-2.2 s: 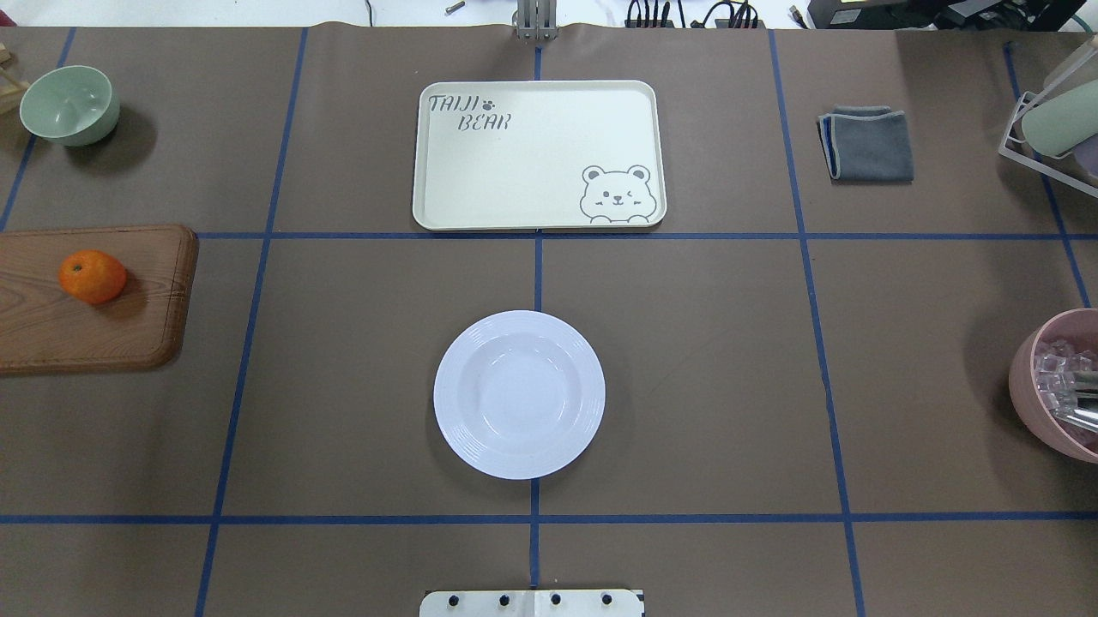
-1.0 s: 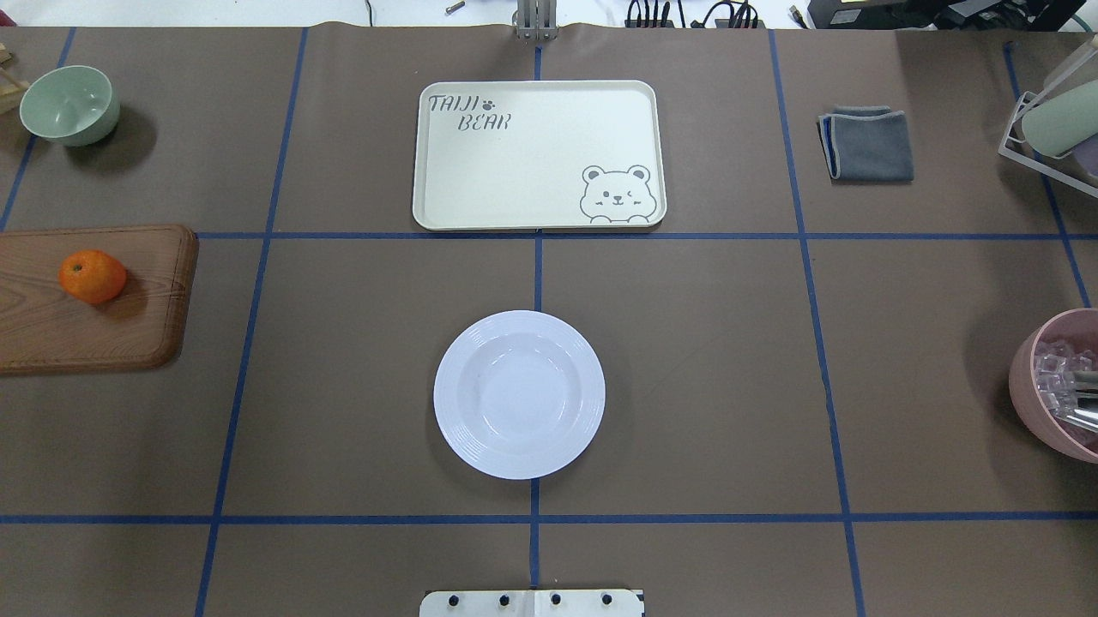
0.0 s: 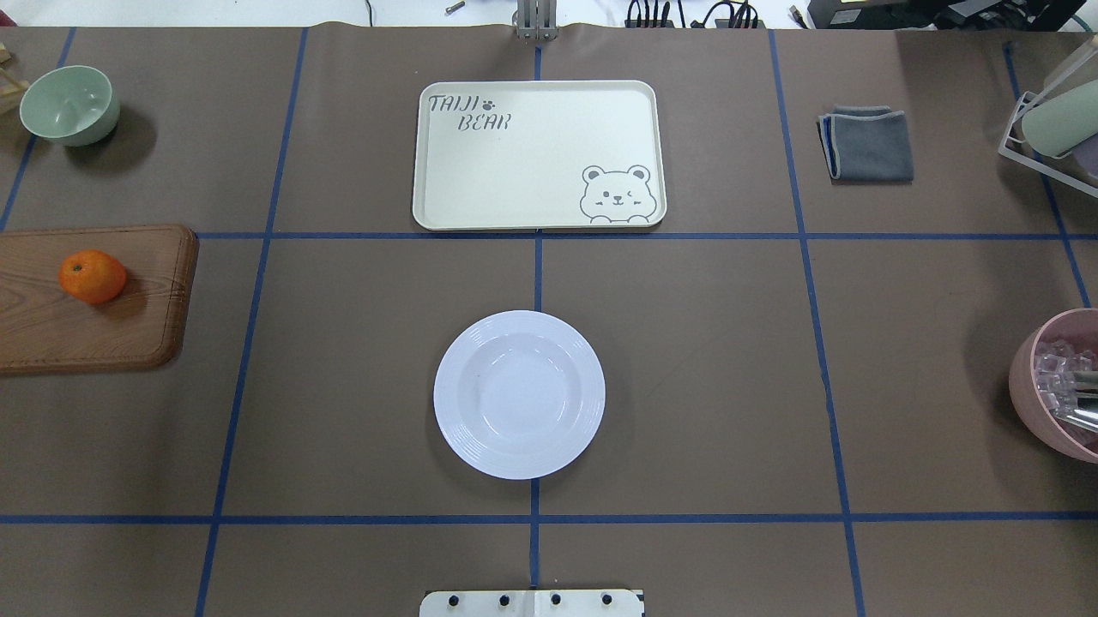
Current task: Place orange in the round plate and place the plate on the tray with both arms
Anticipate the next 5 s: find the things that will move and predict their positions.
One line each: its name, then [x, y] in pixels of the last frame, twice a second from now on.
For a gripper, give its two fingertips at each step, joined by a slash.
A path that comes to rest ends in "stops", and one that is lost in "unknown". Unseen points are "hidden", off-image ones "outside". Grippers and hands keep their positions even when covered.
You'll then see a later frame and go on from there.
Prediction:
orange: [93, 276] [93, 276] [93, 276] [93, 276] [93, 276] [91, 276] [88, 277] [86, 278] [86, 282] [113, 264] [255, 231]
robot's left gripper: outside outside outside outside/[50, 229] [27, 251]/[92, 248] [41, 265]/[105, 265] [54, 264]/[116, 263] [56, 274]/[118, 273] [59, 285]/[114, 284] [92, 275]/[140, 271] [221, 236]/[271, 221]
robot's right gripper: outside outside outside outside outside outside outside outside outside outside [982, 191]/[1045, 198]

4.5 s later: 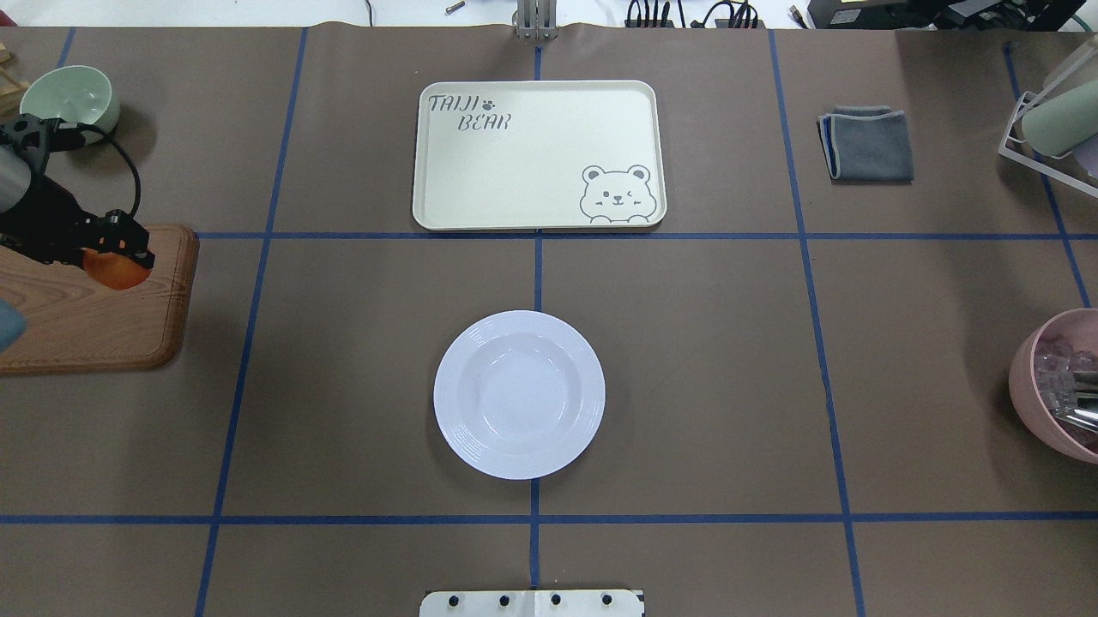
orange: [117, 262] [268, 228] [385, 279] [499, 339] [514, 369] [522, 389] stops
robot's left gripper: [100, 269]/[148, 264] [236, 236]/[287, 219] [401, 291]/[450, 269] [476, 348]/[522, 328] [493, 385]/[539, 367] [454, 379]/[518, 357] [378, 277]/[448, 262] [320, 236]/[391, 228] [311, 232]/[382, 224] [304, 236]/[374, 227] [303, 236]/[373, 227]
robot's right gripper: outside [963, 190]/[1025, 198] [778, 223]/[834, 239] [644, 269]/[697, 287] [612, 281]/[666, 298] [607, 299]/[661, 314] [598, 341]/[646, 356] [590, 370]/[630, 388] [570, 385]/[610, 403] [553, 399]/[596, 416] [545, 399]/[587, 416]

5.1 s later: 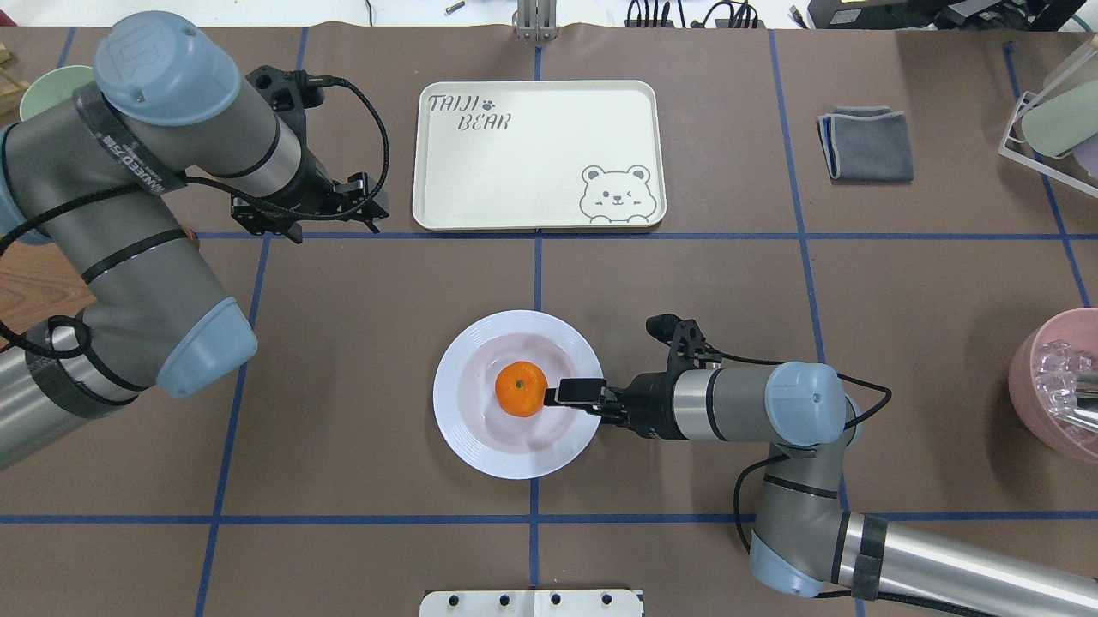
orange: [522, 389] [508, 385] [493, 379] [456, 336] [420, 293] [433, 202] [478, 118] [495, 117] [504, 130] stops
white round plate: [520, 394] [506, 391] [492, 384] [467, 340] [442, 296] [458, 204] [499, 122] [514, 121] [523, 138] stops
robot's left gripper: [302, 236]/[373, 227] [300, 240]/[370, 231] [294, 245]/[364, 236] [266, 239]/[337, 232] [105, 204]/[182, 212] outside/[71, 207] outside/[60, 204] outside/[60, 204] outside/[59, 202] outside/[56, 200] outside
robot's right gripper: [543, 398]/[586, 416] [525, 396]/[569, 414] [519, 393]/[552, 409] [511, 391]/[516, 393] [479, 347]/[483, 349] [490, 228]/[493, 232] [526, 143]/[529, 149] [531, 147]/[534, 152] [562, 182]/[576, 198] [671, 193]/[729, 218] [906, 217]/[976, 215]

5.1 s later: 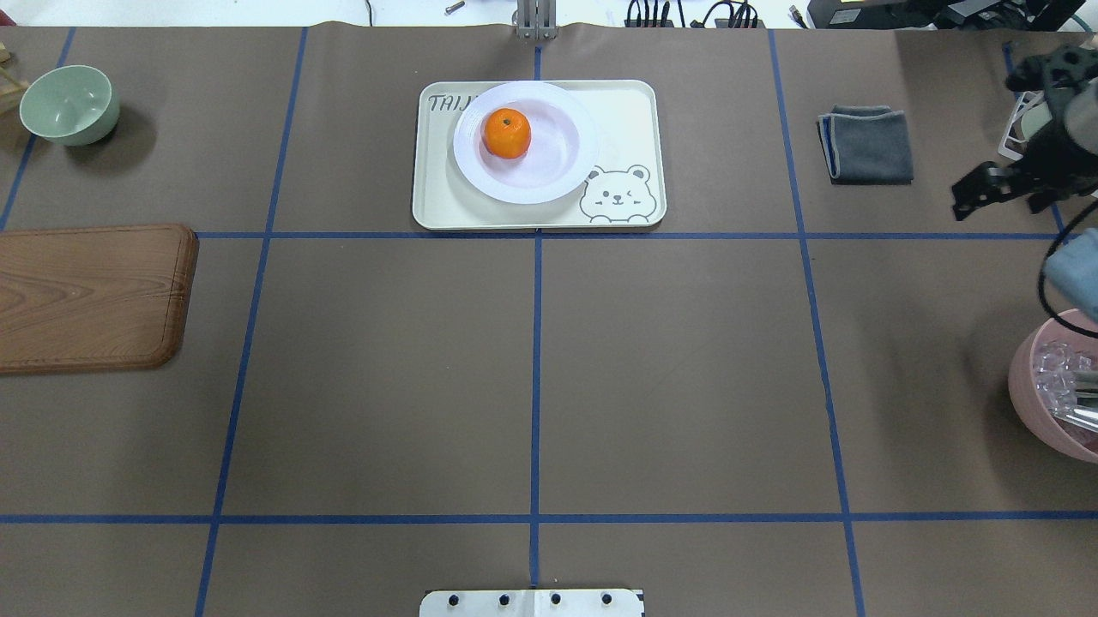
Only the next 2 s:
robot's right gripper: [953, 218]/[1023, 212] outside outside outside outside

